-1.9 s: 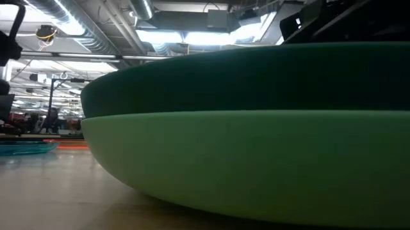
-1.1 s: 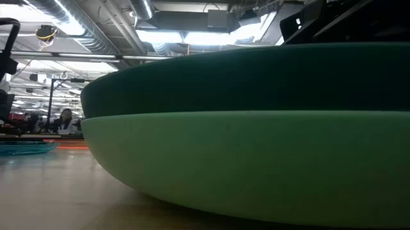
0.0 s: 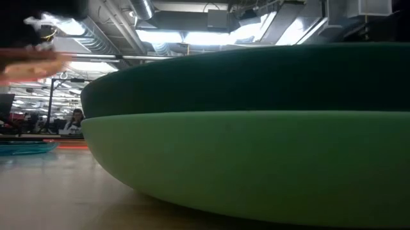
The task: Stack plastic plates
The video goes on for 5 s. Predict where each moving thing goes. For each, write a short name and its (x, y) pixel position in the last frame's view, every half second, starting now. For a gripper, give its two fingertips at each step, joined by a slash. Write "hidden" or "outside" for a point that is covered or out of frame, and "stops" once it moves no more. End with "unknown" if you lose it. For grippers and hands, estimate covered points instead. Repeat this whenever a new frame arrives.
translucent coral plate: (16, 66) (144, 38) (220, 36) (261, 52) hidden hidden hidden hidden hidden hidden hidden
translucent teal plate: (20, 148) (20, 148) (20, 148) (20, 148) (20, 148) (20, 148) (20, 148) (20, 148) (20, 148) (27, 149) (41, 147)
robot's left gripper: outside (141, 15)/(141, 15) (204, 58)/(204, 58) (204, 77)/(204, 77) (201, 81)/(203, 76) (151, 65)/(149, 58) (60, 106)/(58, 106) (26, 133)/(27, 135) (21, 150)/(21, 153) (24, 152)/(23, 153) (32, 148)/(32, 148)
robot's right gripper: (409, 64)/(372, 74) (405, 62)/(373, 68) (394, 63)/(366, 68) (387, 63)/(362, 67) (383, 76)/(359, 77) (383, 76)/(359, 77) (378, 74)/(355, 75) (368, 72)/(348, 72) stops

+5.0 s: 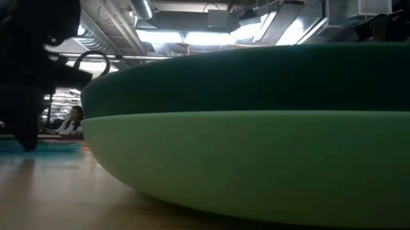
translucent teal plate: (41, 147) (79, 122) (147, 86) (192, 46) (222, 46) hidden hidden hidden hidden hidden hidden
robot's left gripper: (32, 148)/(32, 148) (78, 103)/(78, 103) (135, 53)/(135, 53) (170, 6)/(170, 6) (196, 12)/(196, 11) (205, 36)/(201, 26) (145, 53)/(138, 44) (95, 91)/(94, 93) (73, 122)/(75, 127) (79, 136)/(81, 141) (78, 142)/(79, 148)
robot's right gripper: (367, 70)/(348, 71) (367, 71)/(348, 71) (367, 71)/(348, 71) (367, 71)/(348, 71) (367, 71)/(348, 71) (367, 71)/(348, 71) (367, 71)/(348, 72) (364, 70)/(345, 70) (361, 69)/(344, 69) (361, 69)/(344, 69) (355, 67)/(339, 67)

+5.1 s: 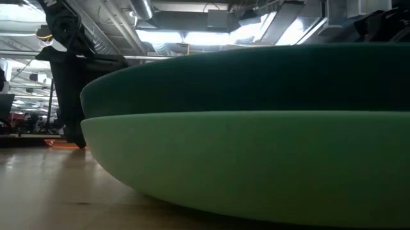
translucent orange plate: (74, 144) (82, 144) (136, 102) (190, 60) (232, 40) (247, 46) hidden hidden hidden hidden hidden
robot's left gripper: (76, 143)/(78, 148) (90, 145)/(90, 145) (133, 116)/(133, 116) (172, 41)/(172, 41) (186, 25)/(185, 25) (193, 46)/(184, 39) (185, 45)/(181, 39) (184, 97)/(184, 99) (181, 124)/(180, 128) (184, 135)/(182, 140) (188, 143)/(186, 147)
robot's right gripper: (353, 66)/(338, 66) (361, 77)/(344, 74) (362, 80)/(344, 77) (362, 80)/(345, 78) (364, 80)/(346, 79) (364, 80)/(346, 79) (355, 87)/(331, 85) (354, 88)/(329, 83) (338, 98)/(323, 89) (304, 116)/(299, 106) (285, 123)/(286, 112)

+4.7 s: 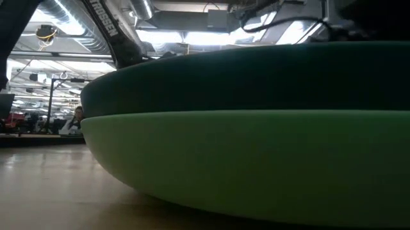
robot's left gripper: (186, 139)/(183, 144) (189, 145)/(188, 149) (191, 143)/(191, 143) (209, 94)/(209, 94) (208, 49)/(208, 49) (203, 67)/(202, 68) (204, 56)/(192, 55) outside (152, 55)/(144, 52) (137, 76)/(135, 75) (126, 68)/(126, 68)
robot's right gripper: (294, 122)/(292, 110) (284, 124)/(285, 113) (273, 118)/(276, 110) (283, 106)/(284, 106) (361, 89)/(342, 100) (385, 69)/(359, 93) (372, 67)/(351, 90) (332, 60)/(320, 80) (284, 74)/(280, 81) (263, 92)/(263, 92) (281, 72)/(280, 73)

